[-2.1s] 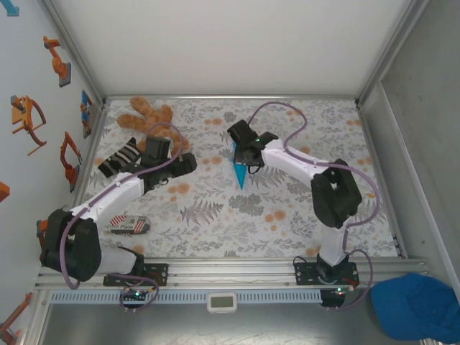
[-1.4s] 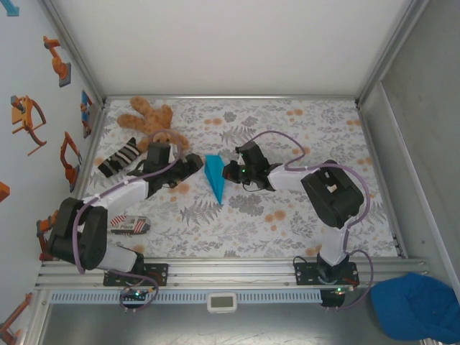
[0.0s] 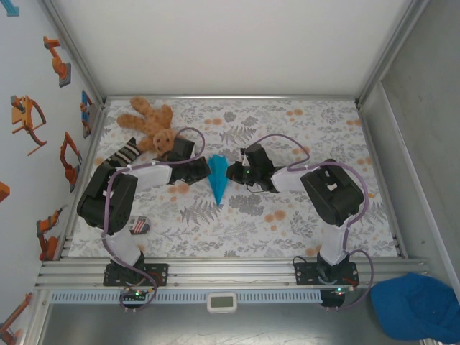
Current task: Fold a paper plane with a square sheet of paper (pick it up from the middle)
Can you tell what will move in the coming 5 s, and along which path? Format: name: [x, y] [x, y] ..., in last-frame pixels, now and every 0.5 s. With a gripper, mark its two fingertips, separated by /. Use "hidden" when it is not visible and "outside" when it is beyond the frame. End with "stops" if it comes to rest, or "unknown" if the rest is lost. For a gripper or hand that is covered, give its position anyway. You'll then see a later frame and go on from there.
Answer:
robot's right gripper: [226, 173]/[227, 174] [226, 173]/[226, 173] [233, 170]/[233, 170] [236, 173]/[237, 173] [238, 176]/[238, 176] [240, 169]/[247, 172] [217, 180]/[227, 179] [218, 187]/[230, 186] [214, 186]/[227, 185] [220, 188]/[229, 187] [224, 187]/[229, 187]

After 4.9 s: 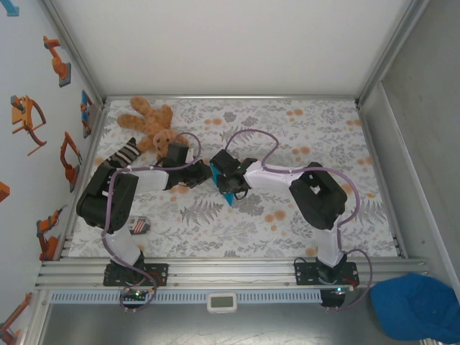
blue paper plane: [224, 180] [226, 180] [237, 158] [240, 153] stops
robot's left gripper: [213, 175]/[214, 175] [206, 174]/[213, 170] [177, 174]/[197, 165] [172, 177]/[192, 168] [173, 178]/[193, 169] [174, 179]/[194, 171] [175, 181]/[195, 172] [176, 180]/[196, 172] [168, 171]/[190, 163] [130, 156]/[156, 147] [107, 175]/[132, 164]
robot's right gripper: [224, 187]/[229, 187] [228, 186]/[230, 186] [241, 161]/[242, 161] [242, 162]/[243, 162] [242, 163]/[244, 163] [240, 163]/[244, 162] [239, 161]/[246, 161] [240, 160]/[247, 160] [243, 144]/[253, 144] [300, 128]/[323, 132] [335, 163]/[355, 171]

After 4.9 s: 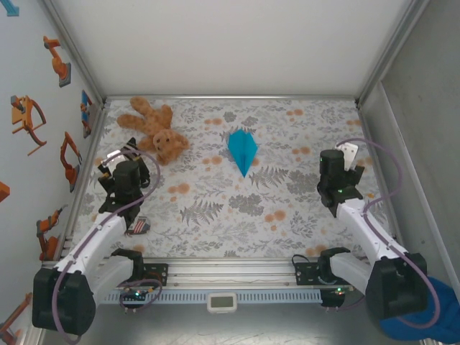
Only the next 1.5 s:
robot's left gripper: [108, 172]/[134, 161] [116, 173]/[141, 167] [124, 167]/[148, 164] [125, 159]/[149, 156]
robot's right gripper: [334, 158]/[355, 166] [327, 170]/[347, 176] [317, 165]/[336, 169] [313, 156]/[338, 161]

